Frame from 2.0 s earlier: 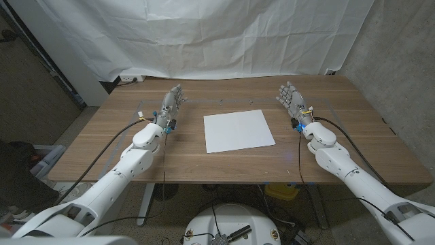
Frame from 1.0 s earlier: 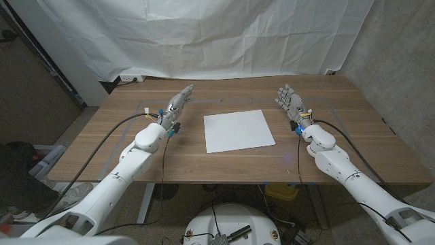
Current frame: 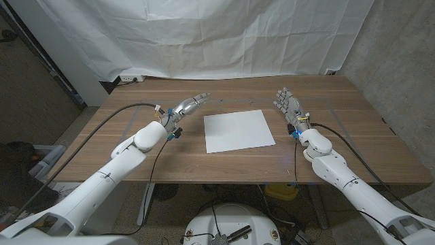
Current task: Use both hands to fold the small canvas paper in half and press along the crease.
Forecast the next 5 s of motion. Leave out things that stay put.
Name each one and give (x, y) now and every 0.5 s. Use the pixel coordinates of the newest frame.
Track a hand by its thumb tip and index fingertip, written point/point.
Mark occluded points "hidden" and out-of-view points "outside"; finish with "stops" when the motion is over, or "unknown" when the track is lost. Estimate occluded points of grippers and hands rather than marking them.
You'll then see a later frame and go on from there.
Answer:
left robot hand: (205, 102)/(210, 94) (212, 109)/(216, 103) (218, 116)/(221, 112) (220, 125)/(223, 122) (220, 133)/(224, 130) (220, 138)/(221, 134) (219, 142)/(218, 138) stops
right robot hand: (274, 103)/(278, 92) (274, 103)/(278, 92) (273, 103)/(277, 93) (271, 103)/(275, 93) (271, 103)/(275, 94) (270, 103)/(274, 94) (268, 103)/(272, 94) (268, 104)/(271, 94) (268, 105)/(267, 93) (266, 104)/(260, 94) (259, 102)/(255, 97)

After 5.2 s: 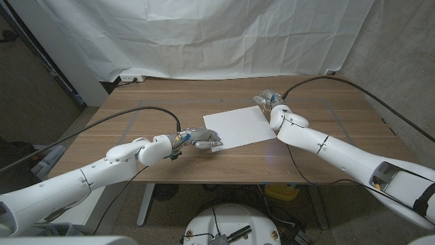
right robot hand: (255, 101)/(254, 99) (252, 101)/(251, 99) (253, 104)/(252, 101) (253, 106)/(253, 102) (255, 109)/(254, 105) (257, 112)/(258, 108) (256, 112)/(257, 108) (256, 111)/(256, 108) (255, 110)/(255, 107) (254, 110)/(254, 107) (253, 108)/(253, 104)

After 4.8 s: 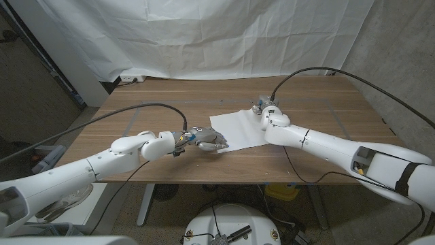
small white and beige canvas paper: (243, 129) (243, 127) (243, 126) (241, 126) (237, 128) (235, 128) (234, 130) (233, 131) stops
right robot hand: (254, 110)/(254, 106) (252, 105)/(252, 102) (249, 102)/(250, 99) (244, 103)/(245, 100) (236, 105)/(237, 102) (231, 105)/(232, 102) (228, 106)/(229, 103) (226, 110)/(226, 107) (224, 112)/(223, 108) (224, 113)/(221, 107) (224, 114)/(219, 107)

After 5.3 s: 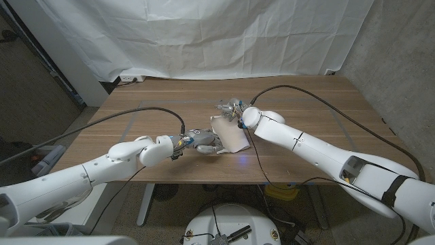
small white and beige canvas paper: (230, 133) (224, 132) stops
left robot hand: (224, 148)/(222, 143) (218, 139)/(213, 133) (215, 128)/(209, 124) (215, 126)/(208, 123) (214, 130)/(207, 128) (213, 135)/(207, 132) stops
right robot hand: (224, 115)/(217, 106) (223, 115)/(217, 106) (223, 114)/(217, 105) (224, 114)/(218, 104) (226, 111)/(218, 102) (230, 108)/(219, 100) (233, 108)/(222, 99) (235, 112)/(222, 100) (236, 115)/(222, 101) stops

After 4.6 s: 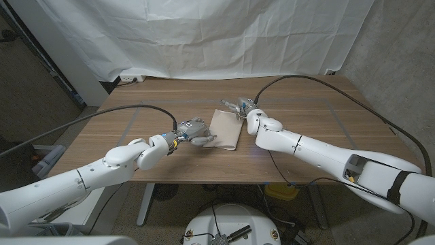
right robot hand: (238, 117)/(222, 101) (239, 118)/(221, 100) (239, 119)/(221, 100) (240, 120)/(221, 101) (240, 121)/(221, 101) (241, 120)/(222, 101) (241, 122)/(222, 101) (241, 125)/(223, 104) (239, 127)/(224, 106) (238, 125)/(222, 104) (236, 126)/(220, 105)

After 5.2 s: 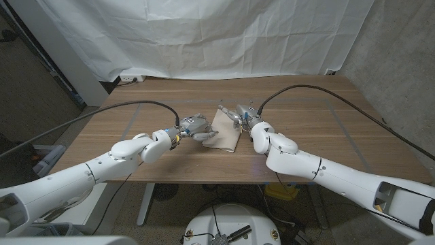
left robot hand: (218, 132)/(211, 129) (218, 132)/(211, 129) (219, 132)/(211, 129) (219, 132)/(211, 129) (219, 132)/(211, 129) (219, 132)/(211, 129) (219, 132)/(211, 129) (219, 132)/(211, 128) (219, 130)/(213, 126) (218, 120)/(219, 116) (215, 109)/(219, 101)
right robot hand: (235, 127)/(219, 106) (234, 129)/(218, 108) (233, 132)/(218, 110) (232, 134)/(216, 112) (230, 133)/(214, 110) (230, 138)/(214, 115) (230, 143)/(214, 120) (230, 140)/(215, 117) (232, 129)/(219, 109) (233, 118)/(224, 101) (236, 112)/(232, 98)

